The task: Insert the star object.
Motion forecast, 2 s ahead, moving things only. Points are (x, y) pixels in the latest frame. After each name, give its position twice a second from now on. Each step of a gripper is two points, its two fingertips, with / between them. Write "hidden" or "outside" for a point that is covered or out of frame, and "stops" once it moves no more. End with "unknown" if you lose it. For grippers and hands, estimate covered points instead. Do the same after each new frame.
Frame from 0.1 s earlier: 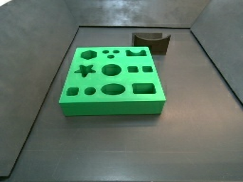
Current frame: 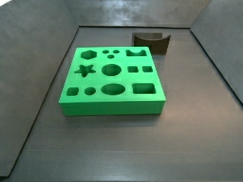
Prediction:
brown star peg: hidden hidden (78, 30) (82, 50) (80, 55)
robot gripper: outside outside (66, 33)/(91, 31) (71, 53)/(95, 51) (69, 60)/(92, 57)

